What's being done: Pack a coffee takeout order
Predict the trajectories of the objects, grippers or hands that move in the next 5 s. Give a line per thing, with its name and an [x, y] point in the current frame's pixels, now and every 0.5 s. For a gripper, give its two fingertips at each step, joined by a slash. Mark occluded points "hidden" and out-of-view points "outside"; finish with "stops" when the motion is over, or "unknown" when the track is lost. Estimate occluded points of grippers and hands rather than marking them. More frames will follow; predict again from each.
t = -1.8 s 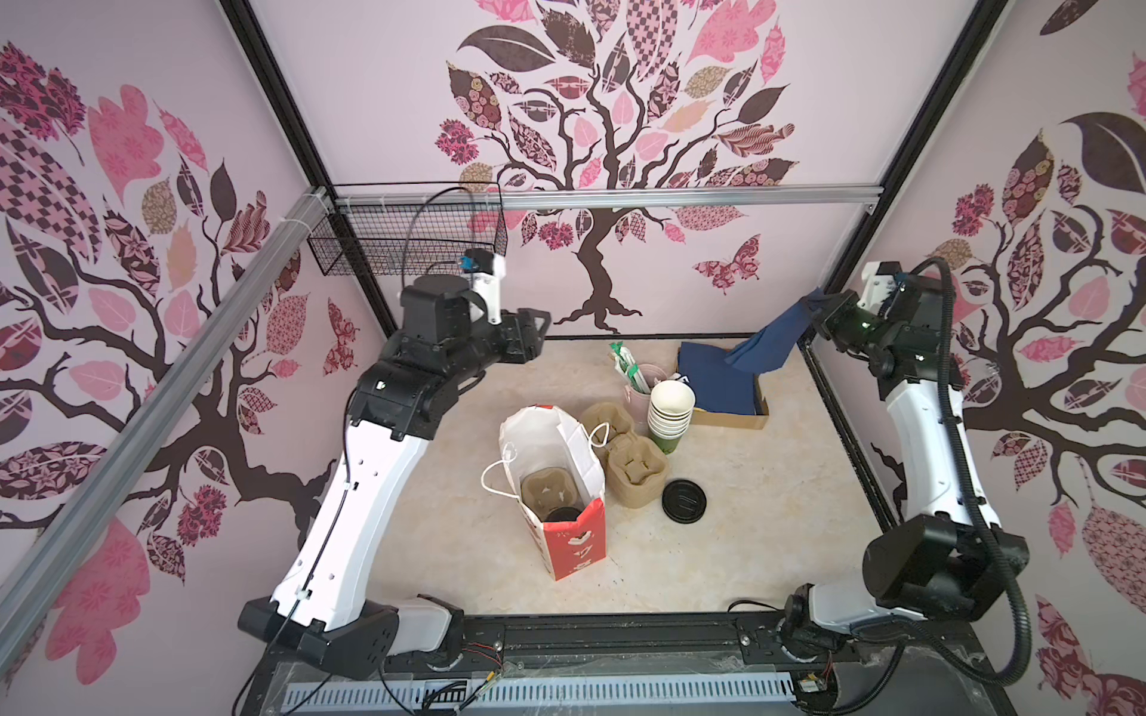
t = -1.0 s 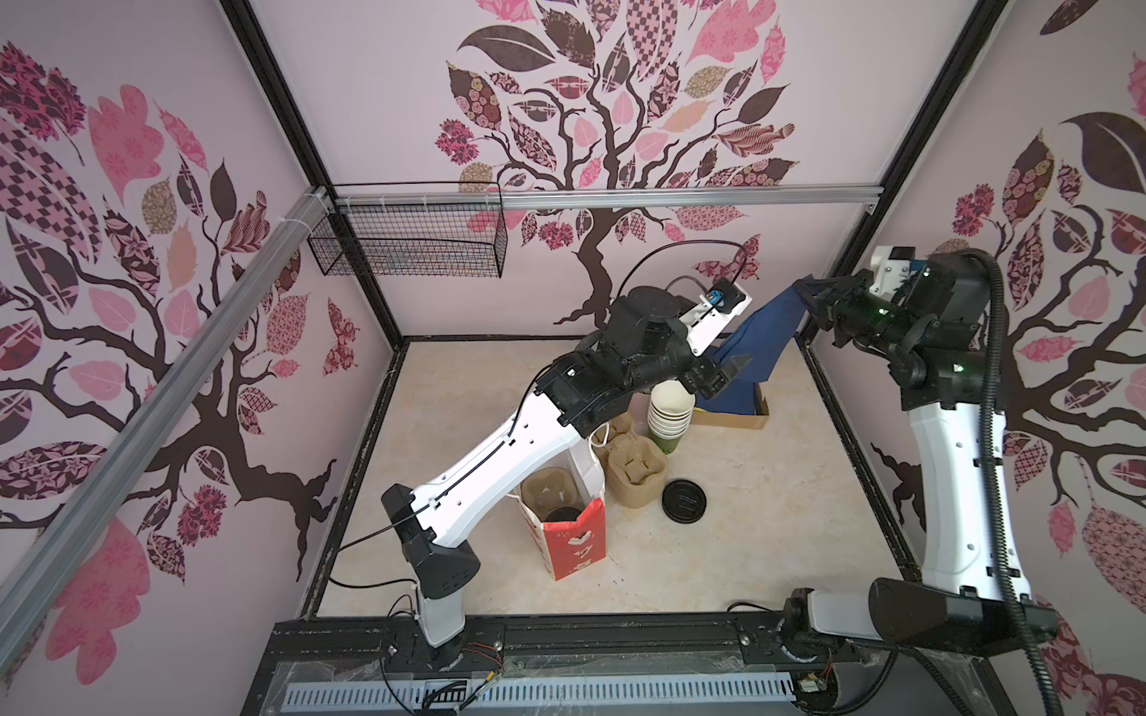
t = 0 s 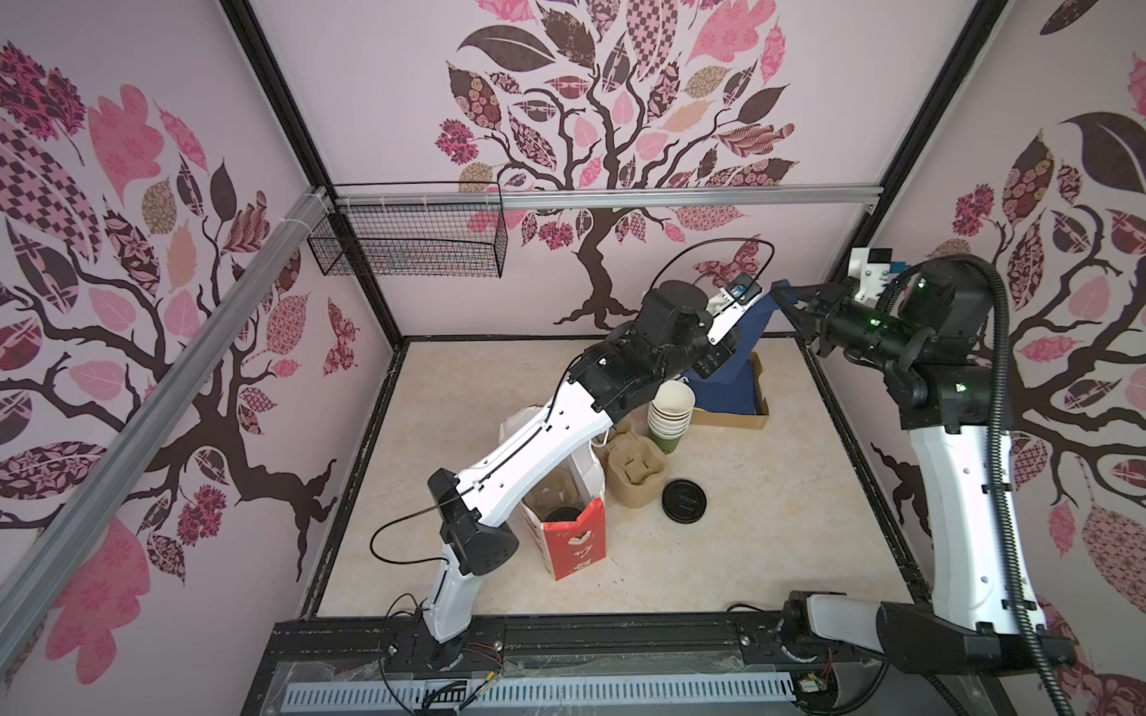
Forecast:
blue napkin: [740, 337] [740, 338] [649, 306] [619, 310] [618, 340] [642, 352] [638, 357] [626, 361] [614, 365] [614, 356] [599, 350]
robot's left gripper: [717, 307]/[733, 325] [722, 315]/[723, 316] [625, 256]/[626, 257] [584, 269]/[586, 270] [591, 294]/[592, 295] [610, 301]/[611, 302] [622, 307]/[623, 309] [630, 314]/[632, 315] [632, 320]/[633, 321] [617, 303]/[634, 325] [469, 304]/[529, 327]
robot's right gripper: [779, 292]/[779, 292] [775, 288]/[777, 302] [770, 292]/[788, 295] [699, 354]/[710, 328] [707, 331]/[726, 304] [652, 358]/[674, 313] [636, 360]/[646, 295] [615, 359]/[615, 316] [615, 359]/[612, 339] [612, 350]/[612, 349] [614, 333]/[614, 333]

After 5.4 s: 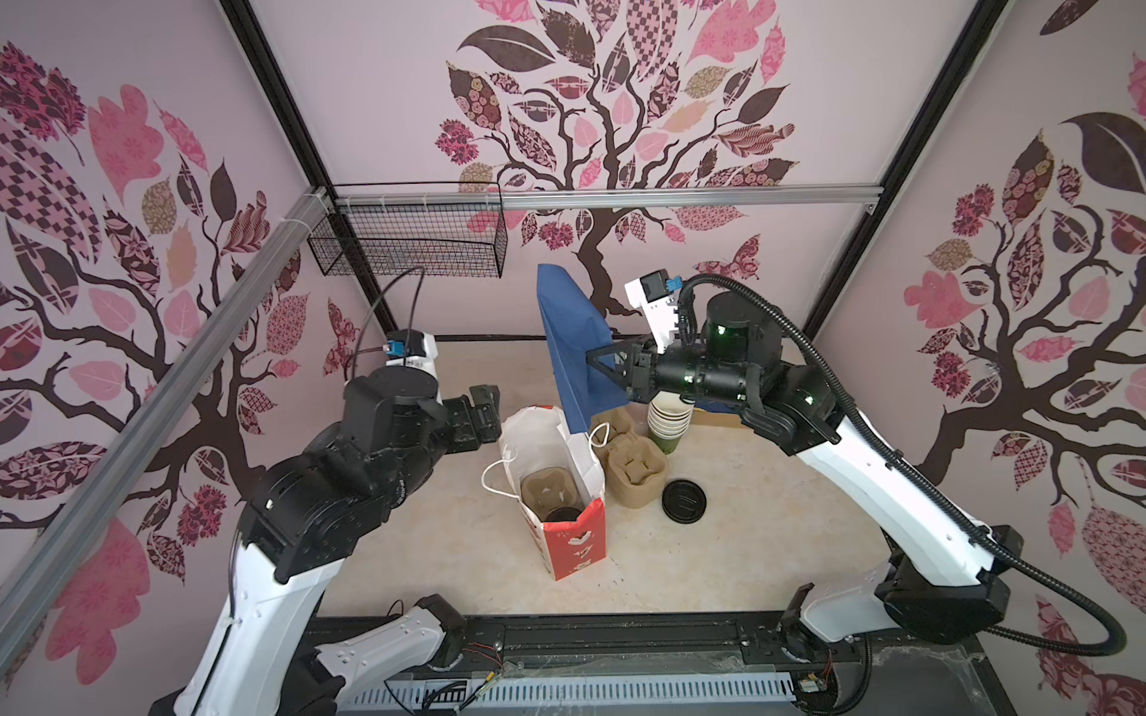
blue napkin: [578, 347] [588, 352] [591, 358] [588, 372] [565, 415] [549, 457] [557, 480] [559, 483] [557, 482] [548, 477] [545, 470]
robot's left gripper: [441, 400]/[498, 391] [466, 467]/[520, 445] [491, 472]/[521, 458] [507, 460]/[509, 459] [510, 463]/[511, 462] [514, 460]/[515, 459] [514, 458]/[516, 457] [508, 461]/[509, 461] stops
robot's right gripper: [588, 355]/[589, 355] [597, 359]/[597, 359] [601, 364]/[602, 364] [589, 370]/[589, 370] [543, 394]/[543, 394] [546, 447]/[547, 447] [542, 469]/[543, 469] [548, 481]/[549, 481] [535, 478]/[546, 477] [515, 483]/[542, 480] [516, 470]/[550, 467]

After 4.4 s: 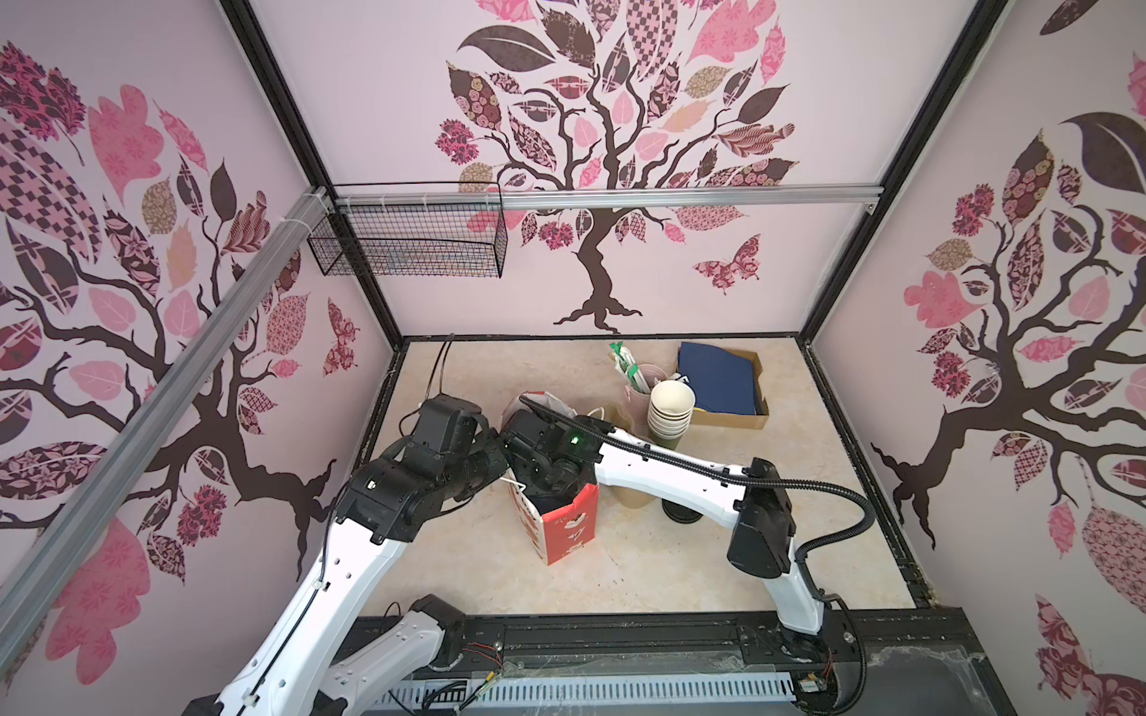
blue napkin: [548, 478] [545, 471] [540, 463] [534, 456] [534, 453] [535, 453] [533, 451] [523, 449] [532, 444] stops
robot's left gripper: [505, 454]/[507, 454] [503, 452]/[505, 452] [503, 460]/[505, 459] [505, 458]/[506, 458] [500, 458]/[510, 454] [489, 463]/[515, 451] [502, 452]/[504, 452] [491, 441]/[493, 440] [502, 426]/[503, 426] [487, 413]/[518, 412] [460, 406]/[513, 400]
robot's right gripper: [515, 484]/[540, 481] [515, 471]/[549, 467] [515, 453]/[546, 453] [523, 428]/[539, 429] [557, 410]/[583, 408] [593, 435]/[625, 428] [607, 429]/[638, 425] [633, 426]/[664, 424] [635, 428]/[666, 426] [642, 431]/[673, 429] [650, 428]/[682, 428]

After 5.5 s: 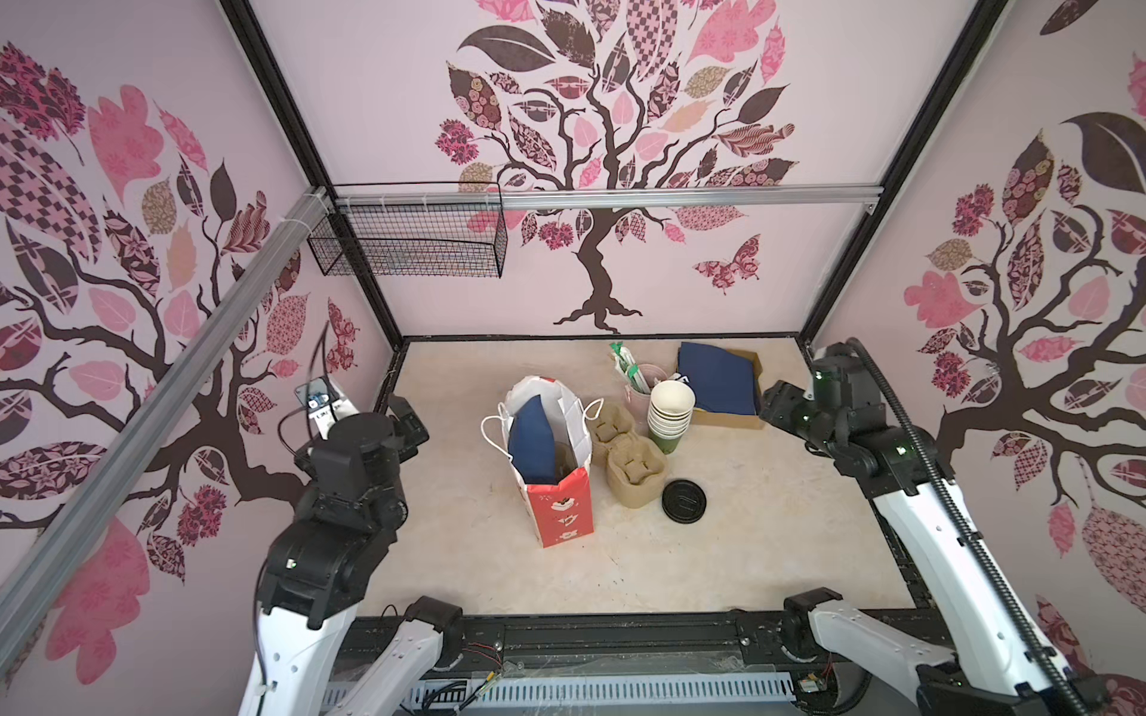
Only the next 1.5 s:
robot's left gripper: [333, 429]/[396, 397] [363, 480]/[411, 452] [408, 452]/[453, 437] [425, 446]/[467, 434]
robot's right gripper: [768, 393]/[799, 406] [776, 433]/[815, 448] [746, 427]/[782, 434] [737, 427]/[778, 431]

